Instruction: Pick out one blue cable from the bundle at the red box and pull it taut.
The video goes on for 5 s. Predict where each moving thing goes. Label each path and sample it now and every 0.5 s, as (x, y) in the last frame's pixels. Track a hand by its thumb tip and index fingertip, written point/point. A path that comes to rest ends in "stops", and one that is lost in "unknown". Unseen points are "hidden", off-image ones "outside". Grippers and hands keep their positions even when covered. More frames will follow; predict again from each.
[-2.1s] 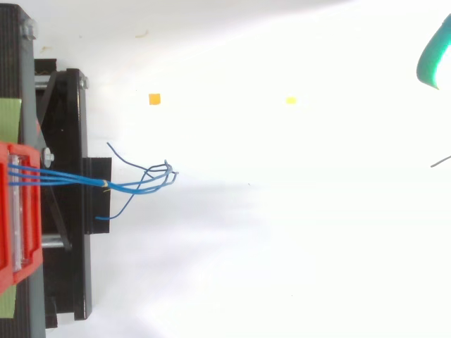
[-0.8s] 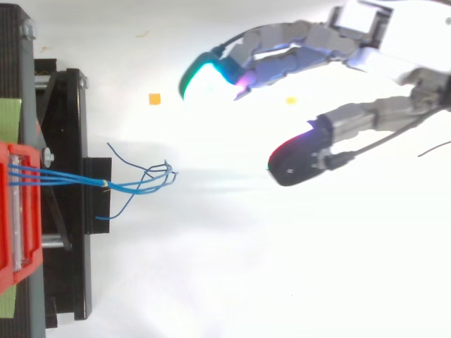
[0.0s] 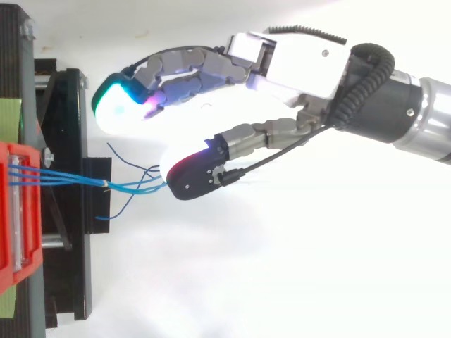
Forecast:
robot hand: (163, 179)/(104, 131) (152, 208)/(93, 166) (156, 239)/(100, 206) (153, 237)/(92, 207) (146, 232)/(92, 206) (139, 234)/(92, 212) (134, 234)/(93, 216) (133, 230)/(99, 219) (132, 224)/(101, 219) (129, 224)/(96, 219) (127, 224)/(97, 221)

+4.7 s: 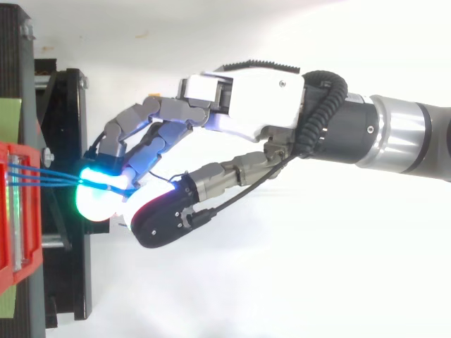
blue cable bundle: (118, 187) (120, 188) (122, 188) (123, 189) (124, 192) (125, 192) (124, 190) (126, 192) (128, 195) stops
robot hand: (128, 225)/(93, 220) (126, 224)/(99, 222) (125, 223)/(105, 225) (126, 226)/(109, 227) (134, 238)/(113, 229) (130, 226)/(111, 230) (125, 225)/(110, 230) (134, 236)/(116, 231) (146, 248)/(123, 233) (142, 243)/(121, 234) (133, 233)/(117, 233)

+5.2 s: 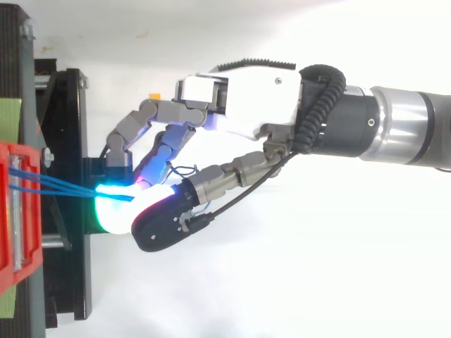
robot hand: (129, 230)/(115, 233) (142, 242)/(123, 234) (140, 223)/(126, 231) (140, 225)/(126, 229) (139, 226)/(125, 227) (137, 226)/(125, 226) (134, 222)/(124, 225) (132, 220)/(123, 224) (127, 208)/(121, 224) (128, 210)/(122, 223) (132, 221)/(124, 223)

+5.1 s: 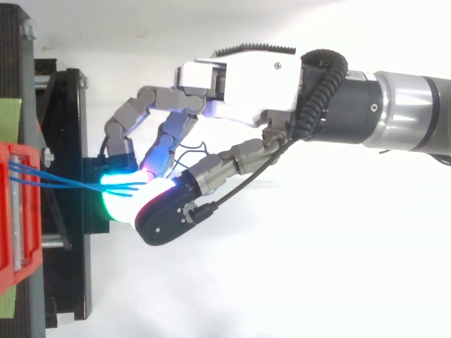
blue cable bundle: (129, 187) (125, 192) (127, 191) (128, 190) (128, 193) (129, 198) (130, 203) (131, 206) (131, 210) (128, 215) (126, 219)
robot hand: (133, 223)/(124, 223) (144, 242)/(119, 223) (129, 208)/(116, 220) (128, 214)/(119, 220) (138, 230)/(122, 221) (142, 236)/(122, 221) (138, 233)/(119, 222) (132, 230)/(119, 226) (129, 230)/(119, 229) (136, 244)/(121, 235) (145, 256)/(125, 238)

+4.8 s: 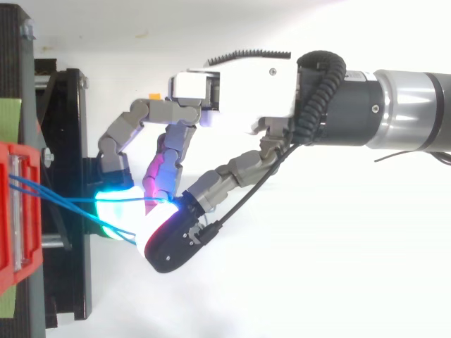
robot hand: (140, 253)/(122, 238) (153, 261)/(129, 238) (124, 218)/(122, 238) (113, 213)/(118, 236) (113, 213)/(119, 232) (114, 214)/(120, 227) (115, 219)/(120, 225) (126, 234)/(122, 227) (120, 223)/(122, 228) (114, 213)/(121, 227) (115, 218)/(121, 225)

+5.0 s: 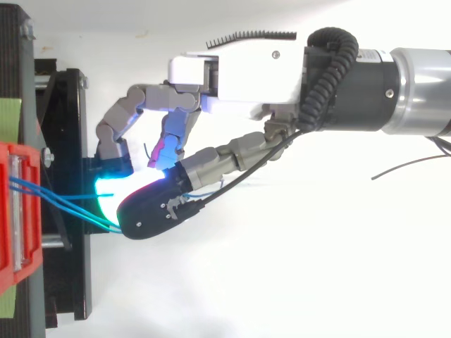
blue cable bundle: (127, 211) (127, 213) (127, 216) (129, 222) (130, 228) (132, 233) (132, 231) (130, 227) stops
robot hand: (115, 218)/(121, 225) (118, 226)/(122, 227) (125, 235)/(125, 227) (143, 245)/(141, 234) (160, 254)/(156, 242) (175, 261)/(169, 249) (172, 251)/(161, 247) (159, 230)/(152, 238) (152, 219)/(153, 238) (156, 224)/(155, 238) (157, 227)/(155, 237)

